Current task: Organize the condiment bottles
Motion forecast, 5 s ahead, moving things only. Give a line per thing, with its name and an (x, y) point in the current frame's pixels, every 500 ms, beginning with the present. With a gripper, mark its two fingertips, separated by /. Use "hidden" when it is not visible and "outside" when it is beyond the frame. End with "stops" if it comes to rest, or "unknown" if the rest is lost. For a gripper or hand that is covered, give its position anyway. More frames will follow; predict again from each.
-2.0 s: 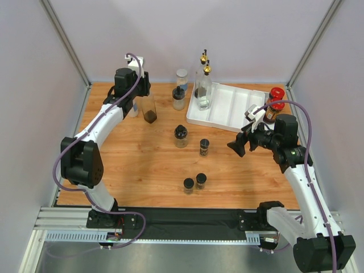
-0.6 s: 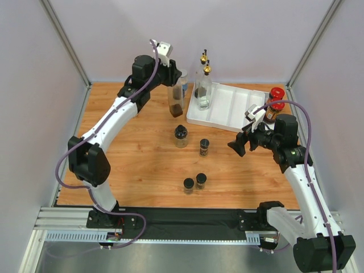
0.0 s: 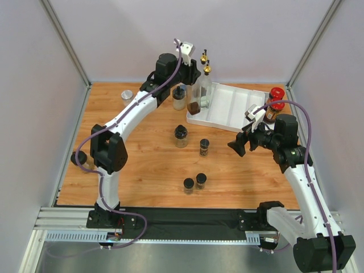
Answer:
gold-spout glass bottle with dark sauce: (194, 93) (196, 97) (199, 100) stops
robot's left gripper: (194, 69)/(201, 72) (197, 76)/(203, 78) (200, 79)/(206, 82) (198, 79)/(207, 84) (194, 74)/(209, 82) (190, 71)/(207, 80) (183, 67)/(200, 78) (172, 67)/(190, 79) (146, 80)/(166, 92) (125, 107)/(147, 117) (120, 127)/(141, 136)
robot's right gripper: (228, 143)/(241, 129) (228, 143)/(242, 129) (228, 143)/(242, 129) (229, 143)/(242, 129) (229, 143)/(242, 129) (229, 143)/(243, 128) (229, 143)/(243, 128) (230, 143)/(243, 128) (230, 143)/(243, 128) (230, 145)/(243, 129) (227, 152)/(237, 135)

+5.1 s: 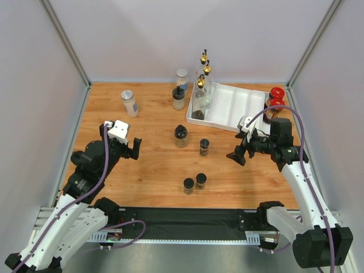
robot's right gripper: (226, 155)/(235, 137) (226, 163)/(230, 142) (222, 166)/(222, 145) (218, 169)/(216, 148) (216, 168)/(214, 147) (215, 169)/(213, 148) (214, 169)/(211, 148) (214, 168)/(211, 148) (214, 168)/(211, 147) (210, 162)/(208, 142) (203, 153)/(204, 137)

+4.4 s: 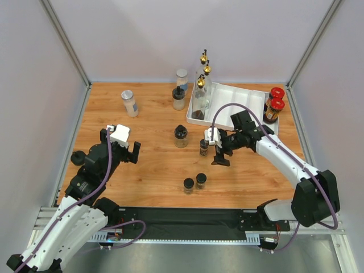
small black-capped spice jar: (204, 147) (204, 147) (204, 147) (206, 145) (211, 143) (222, 133) (230, 121) (227, 106) (223, 94) stops
robot's right gripper: (211, 163)/(209, 143) (204, 153)/(204, 136) (202, 150)/(202, 143) (203, 150)/(203, 142) (208, 146)/(209, 138) (221, 138)/(223, 131) (230, 121)/(234, 114) (226, 105)/(231, 100) (222, 93)/(228, 89) (222, 93)/(227, 90) (220, 97)/(231, 90)

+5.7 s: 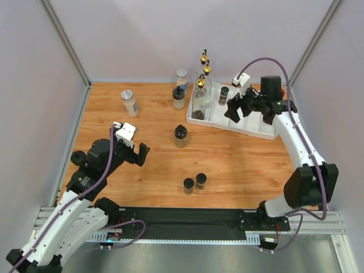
small black-capped spice jar: (201, 181) (201, 181) (201, 181) (201, 181) (201, 181) hidden hidden hidden (215, 139) (220, 119) (219, 112)
robot's left gripper: (131, 137)/(149, 148) (146, 149)/(161, 159) (166, 166)/(179, 178) (179, 173)/(190, 189) (193, 172)/(202, 189) (199, 173)/(207, 186) (203, 175)/(207, 183) (206, 163)/(212, 172) (215, 131)/(221, 138) (221, 111)/(227, 116) (219, 104)/(225, 109)
robot's right gripper: (225, 114)/(237, 102) (226, 155)/(234, 140) (227, 155)/(234, 140) (227, 155)/(236, 140) (228, 155)/(237, 140) (228, 155)/(237, 140) (229, 155)/(237, 140) (231, 154)/(240, 139) (237, 148)/(249, 134) (239, 145)/(253, 132) (239, 145)/(253, 132)

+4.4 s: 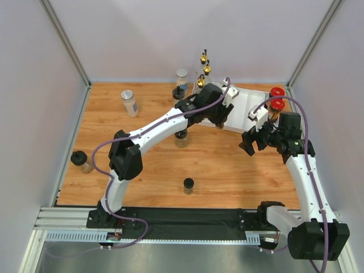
small black-capped spice jar: (220, 120) (220, 112) stops
robot's left gripper: (220, 114)/(226, 120) (219, 106)/(225, 111) (217, 106)/(224, 111) (216, 109)/(222, 113) (214, 108)/(224, 115) (214, 109)/(224, 117) (213, 103)/(223, 112) (175, 117)/(186, 128) (133, 134)/(151, 145) (124, 137)/(144, 147) (123, 137)/(143, 146)
robot's right gripper: (239, 145)/(252, 132) (239, 145)/(253, 132) (239, 145)/(253, 132) (239, 145)/(253, 132) (239, 145)/(253, 132) (239, 145)/(253, 132) (238, 147)/(250, 134) (231, 164)/(237, 146) (222, 175)/(223, 154) (213, 178)/(210, 157) (202, 189)/(193, 169)

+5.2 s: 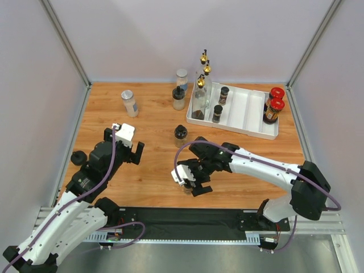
small black-capped spice jar: (188, 186) hidden (200, 169) (213, 155) (226, 129) (229, 108) (226, 101) (225, 104) stops
robot's right gripper: (196, 194)/(186, 175) (191, 192)/(186, 182) (193, 187)/(190, 179) (214, 159)/(215, 151) (228, 126)/(232, 120) (228, 108)/(234, 103) (226, 101)/(232, 96) (224, 104)/(229, 100) (223, 107)/(229, 102) (227, 101)/(236, 95) (225, 106)/(234, 95)

